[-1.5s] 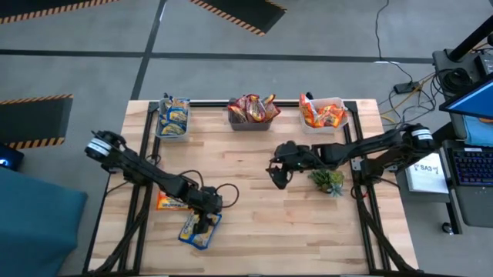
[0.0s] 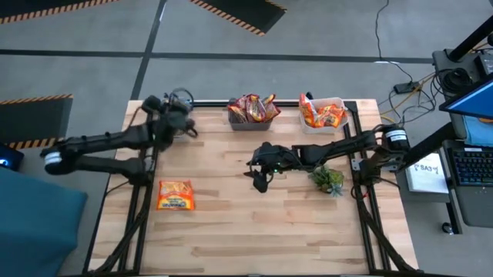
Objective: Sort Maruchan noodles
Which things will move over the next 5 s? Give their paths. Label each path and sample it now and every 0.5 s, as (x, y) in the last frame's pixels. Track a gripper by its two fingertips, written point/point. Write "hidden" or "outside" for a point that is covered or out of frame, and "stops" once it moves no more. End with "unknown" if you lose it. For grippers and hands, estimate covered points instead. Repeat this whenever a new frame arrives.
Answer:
orange noodle packet: (176, 195) (176, 195) (176, 195) (176, 195) (176, 195) (176, 195) (177, 195) (212, 191) (228, 190) (235, 189) (238, 186)
robot's left gripper: (175, 99)/(176, 99) (182, 112)/(182, 113) (183, 121)/(183, 122) (181, 119)/(184, 123) (194, 173)/(196, 178) (182, 184)/(190, 193) (188, 191)/(192, 197) (215, 189)/(215, 189) (232, 192)/(232, 192) (236, 190)/(235, 191) (235, 182)/(234, 187)
robot's right gripper: (244, 173)/(246, 165) (245, 168)/(247, 160) (245, 165)/(247, 157) (245, 165)/(247, 157) (249, 168)/(252, 160) (249, 170)/(251, 162) (250, 177)/(252, 169) (251, 188)/(250, 179) (247, 189)/(245, 179) (238, 195)/(236, 185) (237, 189)/(237, 189)

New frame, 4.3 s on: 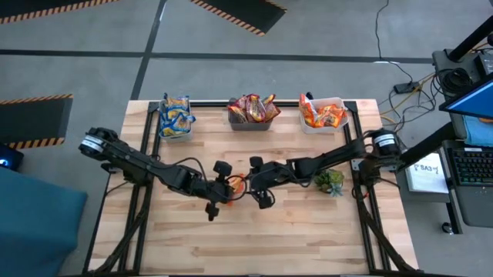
orange noodle packet: (234, 189) (236, 189) (243, 180) (284, 115) (314, 109) stops
robot's left gripper: (235, 190)/(235, 191) (237, 188)/(236, 190) (230, 169)/(228, 178) (216, 156)/(217, 166) (216, 157)/(218, 167) (218, 159)/(219, 169) (213, 159)/(214, 169) (193, 152)/(195, 159) (183, 146)/(184, 151) (185, 148)/(186, 153) (191, 154)/(192, 159)
robot's right gripper: (242, 192)/(240, 182) (236, 191)/(235, 188) (243, 176)/(243, 176) (288, 111)/(288, 111) (329, 94)/(329, 94) (318, 105)/(318, 105) (315, 103)/(322, 100) (302, 122)/(308, 114) (313, 137)/(316, 129) (316, 142)/(319, 133) (315, 142)/(318, 133)

